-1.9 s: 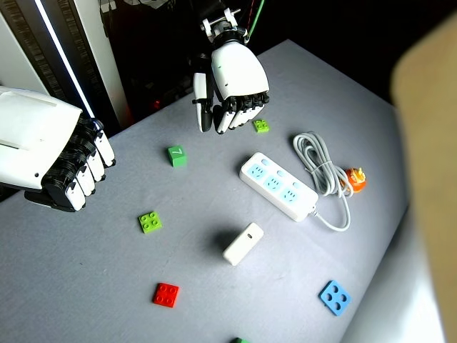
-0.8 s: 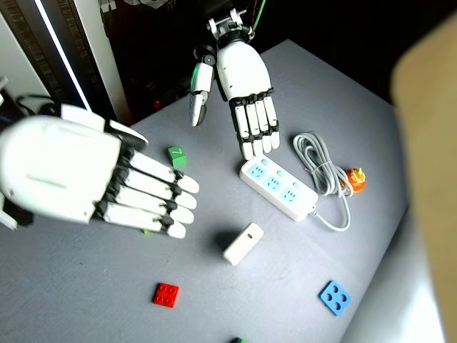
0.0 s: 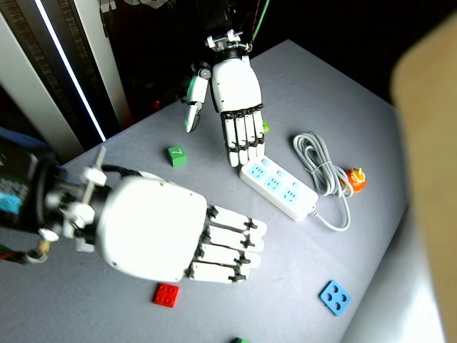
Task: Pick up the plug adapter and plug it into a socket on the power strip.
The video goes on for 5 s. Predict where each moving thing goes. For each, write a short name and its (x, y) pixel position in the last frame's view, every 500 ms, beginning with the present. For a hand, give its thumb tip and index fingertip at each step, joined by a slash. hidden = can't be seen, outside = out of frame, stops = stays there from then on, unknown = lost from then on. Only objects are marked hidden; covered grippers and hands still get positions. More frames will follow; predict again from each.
white plug adapter: hidden hidden hidden (243, 244) (243, 244) (242, 243) (239, 239) (236, 238) (240, 238) (255, 228) (276, 213)
left robot hand: (175, 189)/(265, 229) (208, 208)/(293, 239) (218, 218)/(291, 245) (221, 229)/(286, 257) (223, 229)/(284, 255) (226, 230)/(282, 254) (229, 228)/(265, 245) (231, 228)/(254, 241) (234, 225)/(256, 240) (248, 214)/(273, 229) (270, 197)/(298, 209)
right robot hand: (189, 131)/(234, 165) (193, 138)/(239, 171) (196, 141)/(243, 174) (200, 144)/(247, 174) stops

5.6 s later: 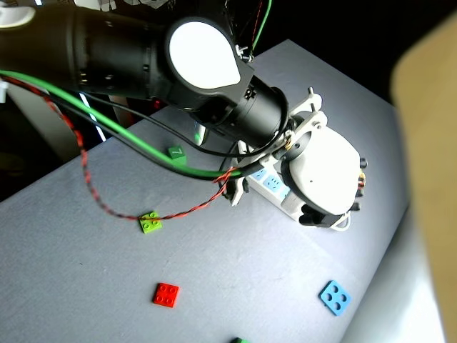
white plug adapter: (301, 195) (298, 195) (296, 194) (296, 191) (295, 190) (295, 191) stops
left robot hand: (298, 177)/(328, 186) (295, 178)/(323, 186) (292, 178)/(317, 186) (291, 175)/(316, 183) (291, 174)/(315, 183) (290, 174)/(315, 184) (289, 175)/(313, 185) (288, 175)/(312, 186) (288, 176)/(311, 186) stops

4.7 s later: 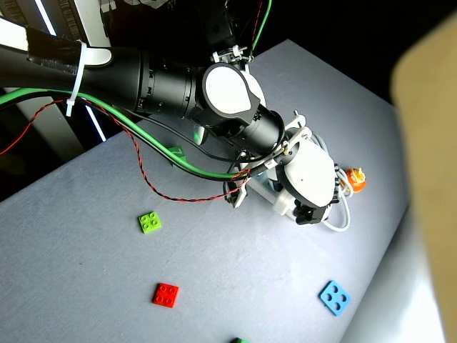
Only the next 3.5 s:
left robot hand: (287, 177)/(311, 188) (282, 175)/(315, 187) (284, 170)/(332, 183) (278, 164)/(333, 178) (245, 162)/(297, 176) (218, 157)/(265, 176) (191, 147)/(227, 174) (179, 139)/(204, 171)
right robot hand: (199, 144)/(246, 173) (199, 144)/(246, 173) (200, 145)/(246, 173) (204, 143)/(248, 171) (209, 137)/(255, 165) (217, 132)/(254, 149) (229, 132)/(247, 131) (232, 133)/(243, 129)

